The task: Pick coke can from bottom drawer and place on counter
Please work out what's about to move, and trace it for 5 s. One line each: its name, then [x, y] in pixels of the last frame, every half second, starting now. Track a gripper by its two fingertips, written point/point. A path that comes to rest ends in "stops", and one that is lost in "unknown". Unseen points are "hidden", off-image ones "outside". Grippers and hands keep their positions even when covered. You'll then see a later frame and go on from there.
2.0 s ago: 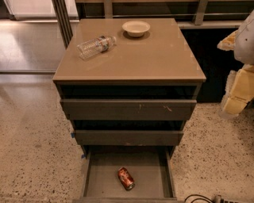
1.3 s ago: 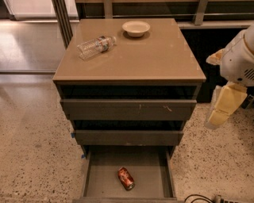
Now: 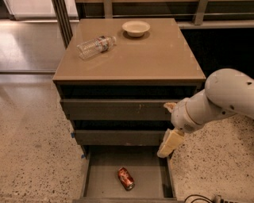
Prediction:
robot gripper with yellow fingers: [160, 155]/[164, 105] [152, 158]/[159, 111] [149, 159]/[157, 113] [146, 163]/[154, 118] [138, 175]/[151, 134] [131, 184]/[150, 146] [130, 184]/[149, 147] [124, 187]/[141, 154] [122, 189]/[139, 157] [121, 190]/[138, 159] [119, 191]/[135, 162]

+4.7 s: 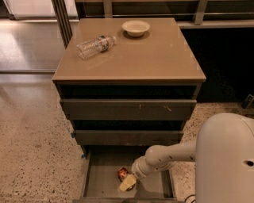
red coke can: [126, 179] [126, 179] [126, 179] [126, 179] [126, 179] [126, 179] [126, 179] [126, 179] [125, 178] [122, 180] [121, 183]
grey drawer: [128, 175] [128, 175] [128, 175] [128, 175] [128, 175] [128, 175] [128, 175] [128, 175] [128, 175] [128, 180] [128, 182]
robot gripper with yellow fingers: [120, 190]/[136, 160] [118, 192]/[134, 163] [117, 193]/[131, 165] [116, 193]/[131, 166] [118, 194]/[131, 167] [118, 193]/[131, 168] [118, 192]/[131, 168] [119, 191]/[130, 169] [121, 186]/[127, 174] [121, 187]/[125, 176] [120, 190]/[124, 178]

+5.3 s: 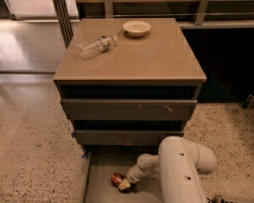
red coke can: [121, 182] [119, 180] [116, 177] [115, 176] [115, 170] [115, 162] [116, 156] [117, 151] [120, 130] [123, 100] [124, 89]
robot gripper with yellow fingers: [120, 189]/[125, 178] [117, 188]/[122, 175] [115, 186]/[120, 171] [115, 185]/[120, 170] [115, 179]/[119, 163] [116, 172]/[119, 155] [117, 167]/[119, 149] [118, 162]/[119, 144] [120, 141]/[122, 122] [123, 113]/[125, 92] [124, 102]/[126, 80]

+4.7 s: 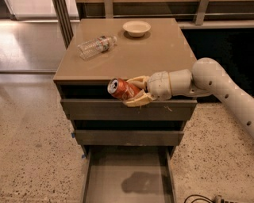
red coke can: [125, 90] [124, 88] [127, 74] [133, 54] [138, 34] [141, 34] [145, 33] [148, 33] [146, 38] [144, 47] [144, 50]
robot gripper with yellow fingers: [125, 103]/[126, 82] [124, 102]/[126, 80] [127, 88]/[130, 66] [132, 69]/[136, 47] [137, 50]/[142, 27] [140, 49]/[145, 28] [143, 47]/[148, 29] [145, 47]/[151, 30] [144, 52]/[149, 34] [141, 60]/[147, 46] [140, 63]/[146, 49]

